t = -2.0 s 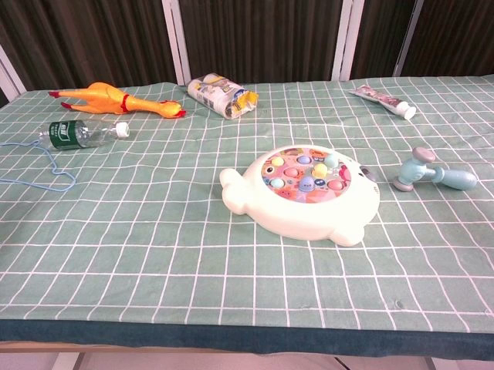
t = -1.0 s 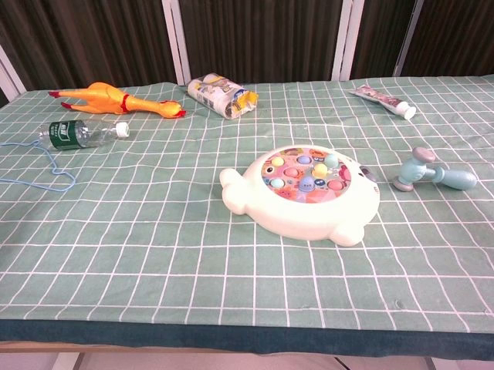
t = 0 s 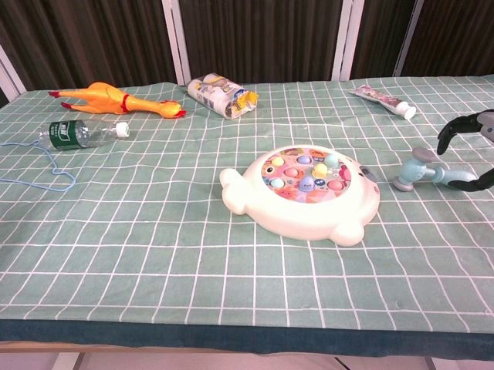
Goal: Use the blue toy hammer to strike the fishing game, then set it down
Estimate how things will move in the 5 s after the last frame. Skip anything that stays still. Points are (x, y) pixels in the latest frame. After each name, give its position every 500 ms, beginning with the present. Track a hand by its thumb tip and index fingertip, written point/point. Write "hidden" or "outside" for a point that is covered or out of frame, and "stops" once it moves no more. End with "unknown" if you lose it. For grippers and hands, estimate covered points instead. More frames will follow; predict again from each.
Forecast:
blue toy hammer: (433, 173) (433, 173) (432, 171) (432, 171) (436, 174) (438, 175) (426, 164) (394, 145) (366, 140) (362, 141) (358, 146)
right robot hand: (448, 183)/(439, 153) (436, 182)/(435, 157) (433, 181)/(434, 162) (433, 181)/(434, 164) (434, 184)/(436, 168) (433, 185)/(436, 169) (423, 175)/(426, 158) (393, 157)/(395, 140) (362, 152)/(362, 135) (357, 152)/(358, 137) (356, 158)/(357, 142)

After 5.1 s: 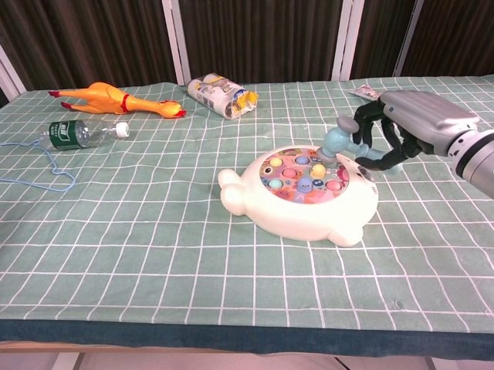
blue toy hammer: (357, 147) (350, 145) (344, 157) (340, 158) (336, 164) (339, 164) (371, 154) (418, 164) (437, 186) (439, 192) (442, 192)
right robot hand: (356, 160)/(357, 143) (349, 158)/(349, 140) (344, 170)/(343, 152) (341, 172)/(340, 154) (339, 178)/(336, 159) (343, 178)/(340, 159) (373, 168)/(371, 150) (421, 178)/(417, 159) (438, 199)/(433, 181) (440, 205)/(435, 186) (447, 207)/(438, 183)

